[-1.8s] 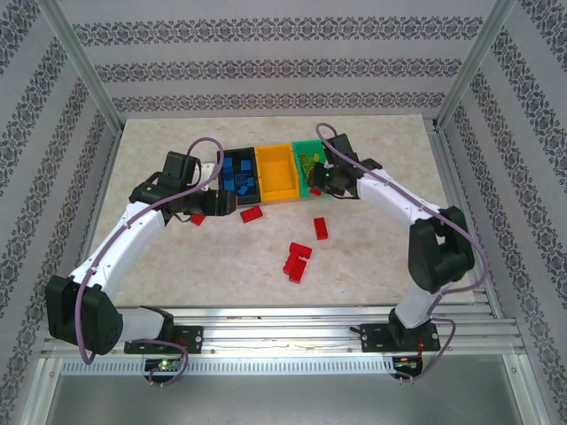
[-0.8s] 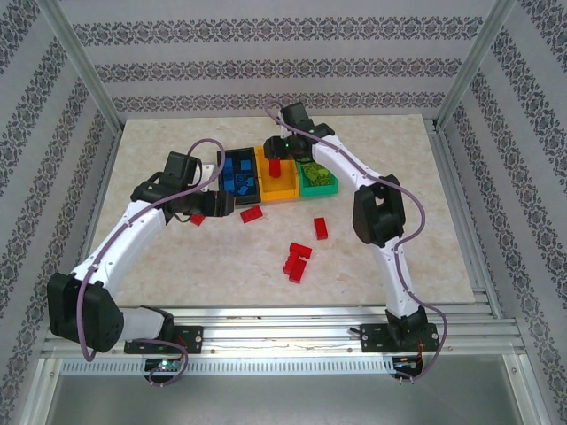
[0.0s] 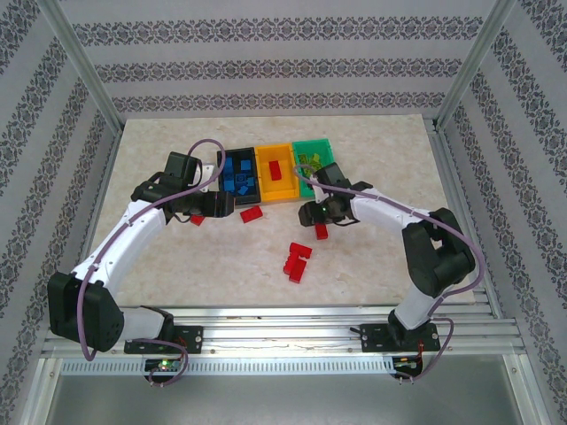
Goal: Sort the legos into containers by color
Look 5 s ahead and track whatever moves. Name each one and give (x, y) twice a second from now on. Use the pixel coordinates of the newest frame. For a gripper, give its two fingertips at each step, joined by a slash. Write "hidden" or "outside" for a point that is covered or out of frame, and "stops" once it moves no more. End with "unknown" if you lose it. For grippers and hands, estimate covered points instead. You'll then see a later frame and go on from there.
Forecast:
red lego brick: (321, 228) (321, 228) (321, 228) (305, 204) (290, 179) (281, 165) hidden (283, 166) stops
robot's right gripper: (304, 218)/(320, 216) (315, 224)/(331, 221) (315, 229)/(326, 227) (307, 216)/(314, 215) (282, 163)/(288, 162) (279, 155)/(291, 153) (283, 184)/(295, 181) (298, 229)/(310, 224) (300, 253)/(313, 247) (305, 256)/(312, 253) (304, 250)/(310, 247)

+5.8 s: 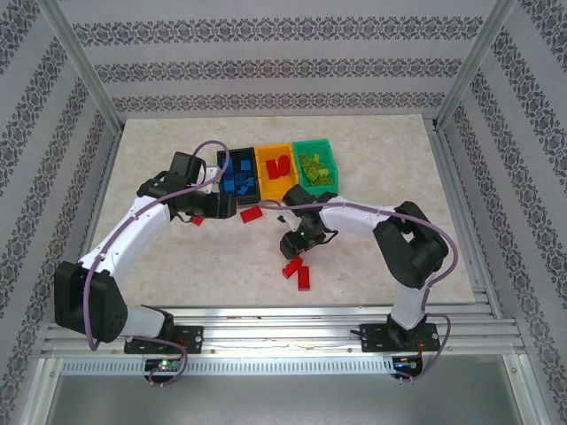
red lego brick: hidden (268, 221) (259, 239) (260, 240) (260, 236) (281, 198) hidden hidden hidden hidden (285, 180)
robot's right gripper: (288, 254)/(303, 246) (287, 249)/(292, 246) (269, 241)/(282, 235) (253, 244)/(268, 231) (261, 242)/(267, 237) (280, 208)/(286, 205) (276, 172)/(284, 170) (281, 182)/(295, 178) (294, 238)/(309, 233) (298, 280)/(317, 273) (295, 284)/(313, 278)

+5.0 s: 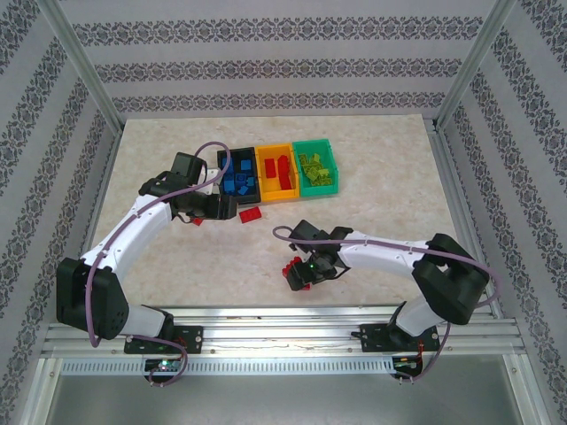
red lego brick: (304, 278) (310, 271) (289, 201) (271, 176) (272, 179) stops
red lego brick: (292, 267) (291, 266) (291, 266) (291, 266) (291, 266) (291, 266) (291, 266) hidden hidden hidden (279, 166)
robot's right gripper: (295, 284)/(313, 278) (305, 272)/(313, 270) (285, 204)/(293, 202) (266, 176)/(274, 175) (270, 189)/(283, 187) (285, 212)/(299, 209) (291, 260)/(308, 255) (287, 271)/(299, 267) (291, 253)/(295, 251) (273, 169)/(284, 167) (272, 205)/(288, 201)

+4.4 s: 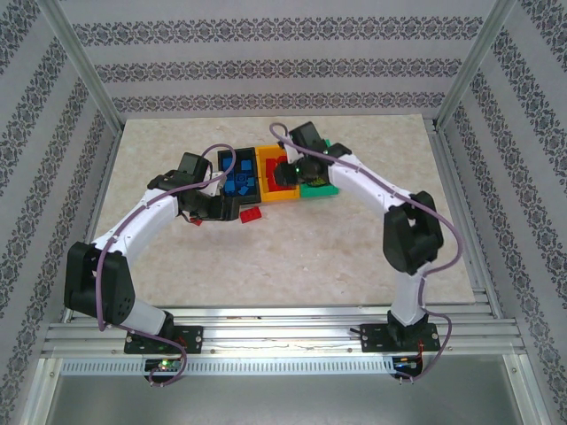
red lego brick: (250, 214) (250, 214) (250, 214) hidden hidden hidden hidden (270, 182) stops
red lego brick: (199, 216) (199, 216) (199, 216) (199, 216) (199, 216) (199, 216) (199, 216) (199, 216) (199, 215) (209, 200) (258, 176)
robot's left gripper: (215, 214)/(235, 214) (214, 214)/(234, 214) (190, 213)/(214, 211) (182, 213)/(205, 206) (187, 215)/(209, 207) (186, 220)/(210, 212) (185, 217)/(209, 211) (190, 215)/(212, 212) (193, 215)/(207, 216) (198, 202)/(206, 202) (256, 167)/(263, 169)
robot's right gripper: (278, 179)/(285, 178) (277, 194)/(292, 192) (247, 227)/(272, 216) (239, 220)/(265, 209) (246, 217)/(260, 211) (266, 186)/(280, 182) (264, 163)/(283, 160) (266, 168)/(287, 164) (271, 171)/(293, 167) (292, 197)/(313, 193) (315, 205)/(335, 204)

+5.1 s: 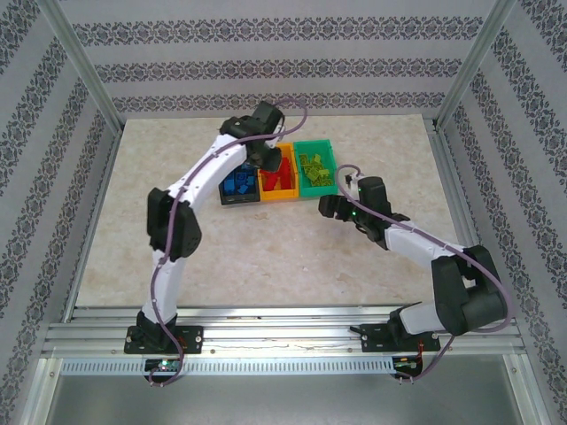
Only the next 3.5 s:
red lego brick: (269, 171) (278, 173) stops
robot's left gripper: (265, 163)/(271, 166) (276, 169)/(284, 172) (265, 173)/(284, 182) (205, 191)/(231, 194) (145, 219)/(178, 211) (151, 216)/(182, 211) (163, 203)/(193, 201) (163, 202)/(193, 200)
robot's right gripper: (321, 201)/(341, 203) (330, 195)/(349, 199) (330, 196)/(349, 200) (362, 192)/(392, 197) (380, 202)/(414, 208) (370, 200)/(402, 201) (372, 191)/(403, 193) (369, 191)/(399, 193)

